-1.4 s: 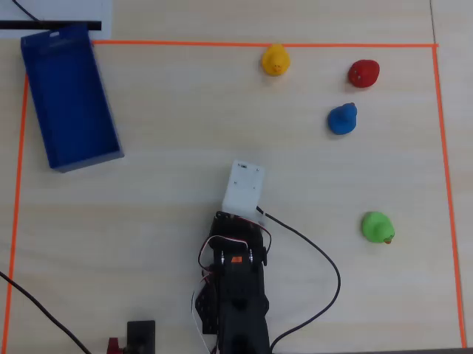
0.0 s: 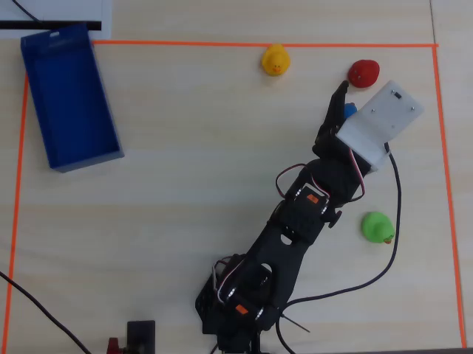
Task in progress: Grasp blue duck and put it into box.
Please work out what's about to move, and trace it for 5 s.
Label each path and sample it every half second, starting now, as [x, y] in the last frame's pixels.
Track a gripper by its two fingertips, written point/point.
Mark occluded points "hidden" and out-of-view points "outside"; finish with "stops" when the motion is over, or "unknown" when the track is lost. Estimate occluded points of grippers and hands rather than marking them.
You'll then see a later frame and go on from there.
blue duck: [342, 119] [342, 119] [343, 119] [344, 118] [344, 118] hidden [214, 77] hidden hidden [61, 96] [61, 96]
gripper: [380, 105]/[355, 83] [382, 121]/[354, 97] [371, 124]/[345, 103] [371, 122]/[346, 101] [368, 118]/[343, 98] [352, 117]/[347, 113] [293, 67]/[291, 63] [113, 111]/[109, 108] [61, 79]/[51, 74] [73, 62]/[47, 49] [106, 65]/[106, 65]

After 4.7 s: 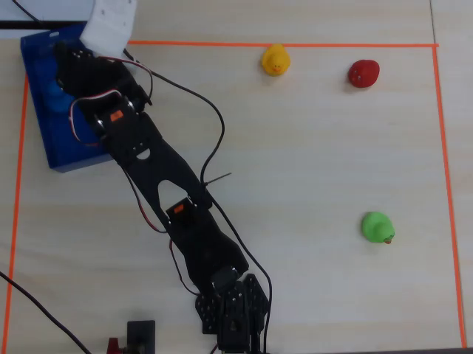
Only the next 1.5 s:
gripper: [77, 46]/[67, 41] [150, 109]/[150, 109] [208, 186]/[208, 186] [220, 219]/[220, 219]

